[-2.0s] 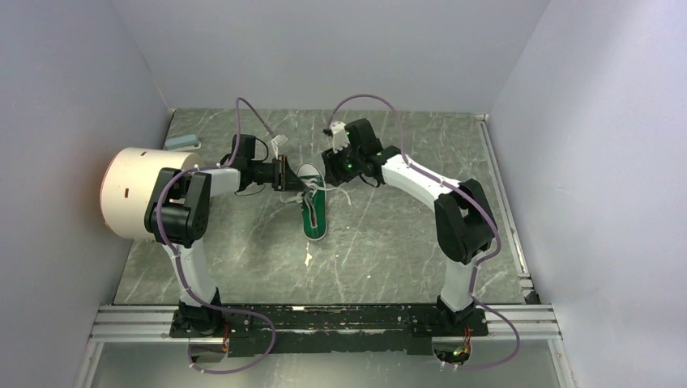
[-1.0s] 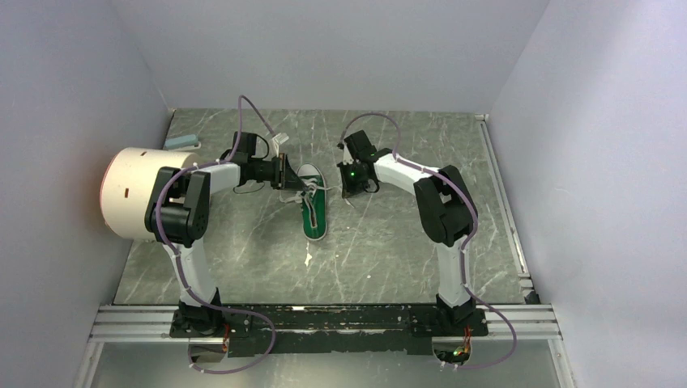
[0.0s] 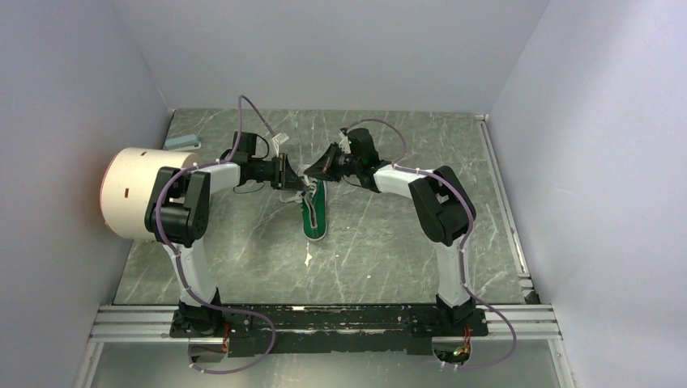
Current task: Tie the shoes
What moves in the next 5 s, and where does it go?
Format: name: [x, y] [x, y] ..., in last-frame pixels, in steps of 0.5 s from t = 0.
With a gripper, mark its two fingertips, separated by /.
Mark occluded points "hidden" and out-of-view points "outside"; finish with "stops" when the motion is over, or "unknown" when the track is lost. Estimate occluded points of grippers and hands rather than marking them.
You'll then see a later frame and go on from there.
robot's left gripper: [308, 189]/[308, 189] [308, 189]/[308, 189] [307, 188]/[310, 188] [311, 190]/[313, 190] [312, 193]/[312, 193] [312, 195]/[312, 195] [312, 196]/[312, 196] [312, 196]/[312, 196] [311, 196]/[312, 196] [278, 187]/[297, 183] [279, 205]/[290, 198]
robot's right gripper: [305, 173]/[305, 173] [310, 187]/[310, 187] [308, 192]/[308, 192] [307, 194]/[307, 194] [314, 189]/[321, 192] [317, 199]/[324, 198] [305, 210]/[311, 209] [304, 210]/[310, 208] [307, 207]/[307, 207] [322, 217]/[322, 217] [326, 214]/[326, 214]

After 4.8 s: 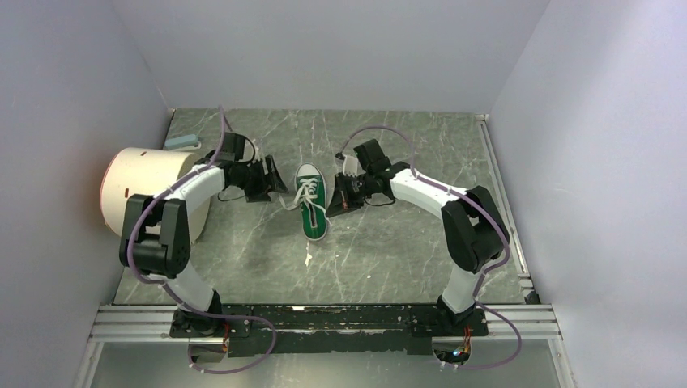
robot's left gripper: [272, 199]/[288, 191] [282, 212]/[292, 204] [274, 199]/[274, 199] [260, 165]/[260, 165] [255, 180]/[255, 180] [227, 190]/[227, 190] [231, 193]/[231, 193] [246, 196]/[246, 196] [248, 196]/[248, 196] [227, 195]/[227, 195] [220, 199]/[222, 198]
robot's right gripper: [327, 215]/[327, 215] [326, 213]/[326, 213] [355, 218]/[355, 218] [365, 196]/[365, 196] [398, 191]/[398, 191] [410, 209]/[410, 209] [416, 202]/[417, 202] [322, 226]/[332, 216] [328, 229]/[333, 224] [365, 211]/[365, 211] [359, 201]/[359, 201]

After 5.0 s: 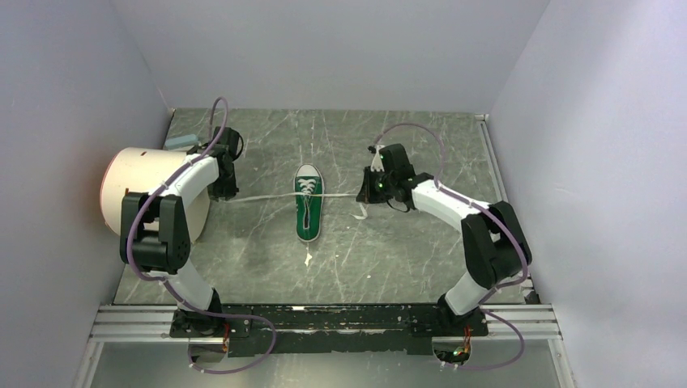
green sneaker with white laces: [309, 204] [309, 204] [309, 204] [309, 204] [318, 206] [330, 209] stops
robot's left gripper: [218, 200]/[225, 199] [244, 185]/[268, 184] [275, 188]/[301, 192] [291, 195]/[313, 193] [303, 203]/[320, 198] [312, 205]/[333, 202] [301, 189]/[312, 205] [307, 202]/[313, 214] [311, 207]/[311, 207] [307, 209]/[307, 209] [308, 207]/[312, 212]
robot's right gripper: [358, 199]/[358, 199] [347, 184]/[375, 178] [373, 186]/[401, 187] [345, 202]/[367, 202] [345, 206]/[365, 205] [353, 203]/[376, 201] [356, 199]/[379, 196] [358, 199]/[381, 197] [363, 200]/[382, 199] [366, 205]/[385, 204] [365, 208]/[384, 207]

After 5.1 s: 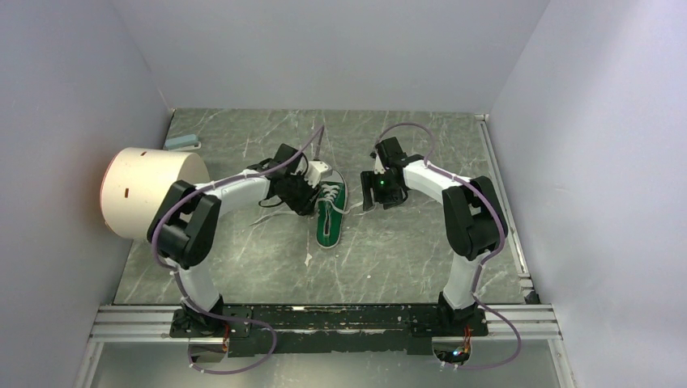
robot's left gripper: [307, 206]/[313, 213] [314, 200]/[319, 208] [319, 206]/[319, 206] [318, 200]/[318, 200] [330, 185]/[330, 185] [332, 197]/[332, 197] [333, 203]/[333, 203] [327, 205]/[327, 205] [335, 196]/[335, 196] stops
robot's right gripper: [365, 209]/[383, 207] [364, 209]/[383, 208] [363, 210]/[382, 209] [366, 207]/[381, 207] [373, 203]/[373, 203] [335, 163]/[335, 163] [301, 188]/[301, 188] [313, 187]/[325, 196] [320, 218]/[334, 214] [297, 223]/[306, 218] [297, 213]/[308, 210]

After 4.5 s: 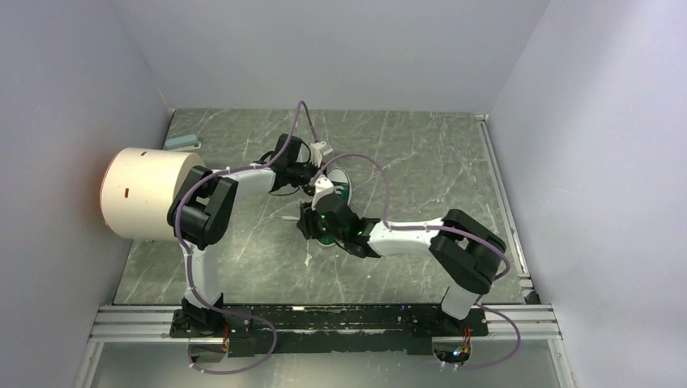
robot's right gripper: [298, 223]/[307, 219] [297, 213]/[307, 210] [295, 208]/[305, 206] [298, 212]/[298, 212] [308, 215]/[308, 215] [350, 222]/[350, 222] [357, 223]/[367, 219] [326, 223]/[329, 213] [324, 218]/[327, 211] [326, 203]/[326, 203] [343, 199]/[343, 199]

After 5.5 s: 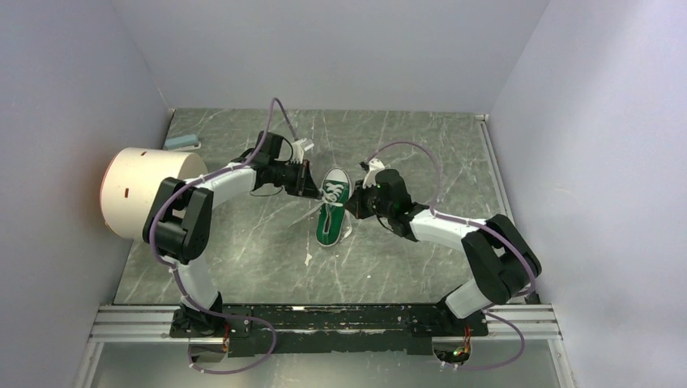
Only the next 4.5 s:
robot's left gripper: [321, 197]/[321, 197] [310, 205]/[315, 206] [320, 175]/[331, 180] [335, 190]/[344, 195] [331, 201]/[337, 204] [326, 202]/[333, 205] [326, 207]/[331, 208] stops

